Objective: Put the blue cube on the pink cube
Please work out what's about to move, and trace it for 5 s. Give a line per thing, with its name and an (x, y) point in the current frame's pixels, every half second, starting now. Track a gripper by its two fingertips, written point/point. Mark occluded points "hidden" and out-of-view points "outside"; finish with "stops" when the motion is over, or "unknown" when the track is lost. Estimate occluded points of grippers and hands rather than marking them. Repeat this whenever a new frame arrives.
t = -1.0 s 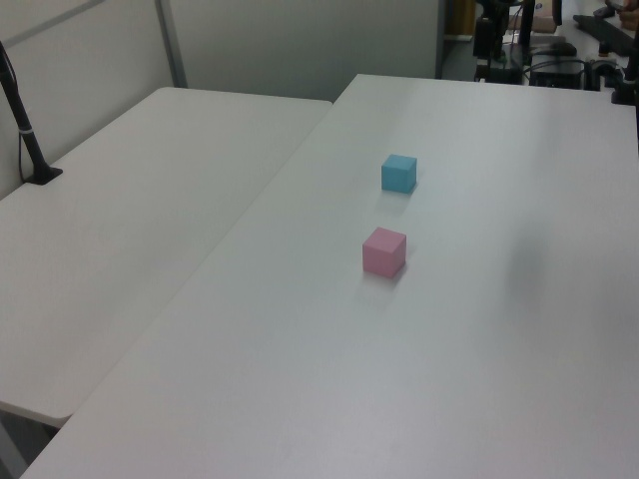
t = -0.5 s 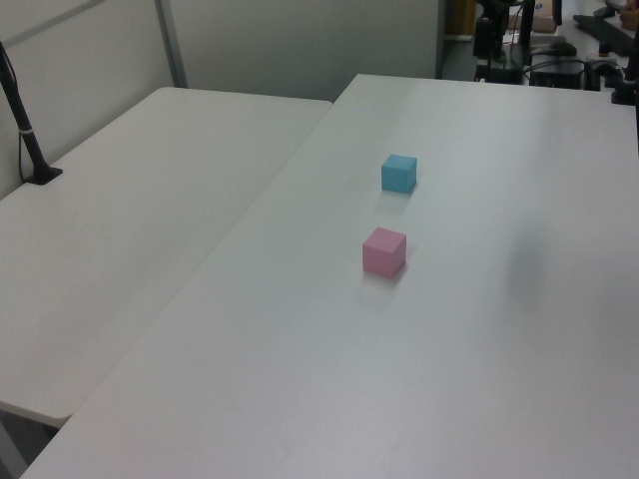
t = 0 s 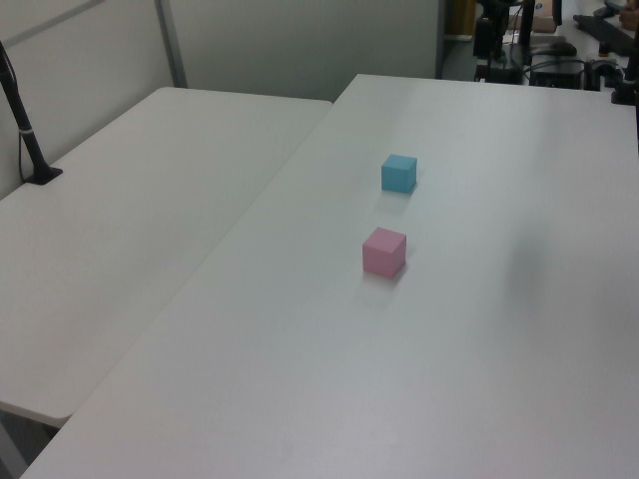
blue cube: (399, 174) (399, 174) (399, 174) (399, 174) (399, 174) (399, 174) (394, 169) (386, 159) (391, 168) (396, 209) (389, 221)
gripper: (493, 58)/(481, 77) (494, 57)/(483, 76) (467, 67)/(458, 87) (438, 101)/(426, 120) (416, 138)/(400, 157) (416, 144)/(399, 164) (412, 160)/(397, 177) (392, 145)/(380, 157) (404, 157)/(392, 172) (406, 198)/(392, 215) (398, 212)/(383, 228)

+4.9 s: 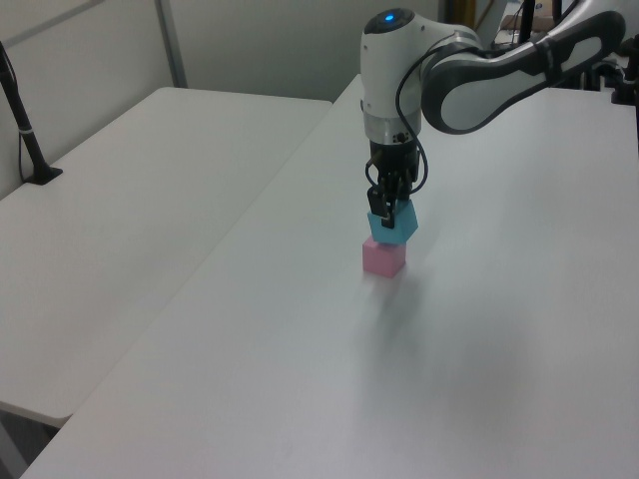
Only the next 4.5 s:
blue cube: (392, 222) (381, 221) (379, 228) stops
gripper: (401, 209)/(387, 226) (390, 208)/(374, 225) (393, 196)/(367, 222) (435, 107)/(404, 130) (486, 48)/(457, 68) (495, 44)/(477, 65) (498, 41)/(481, 61) (510, 27)/(492, 38) stops

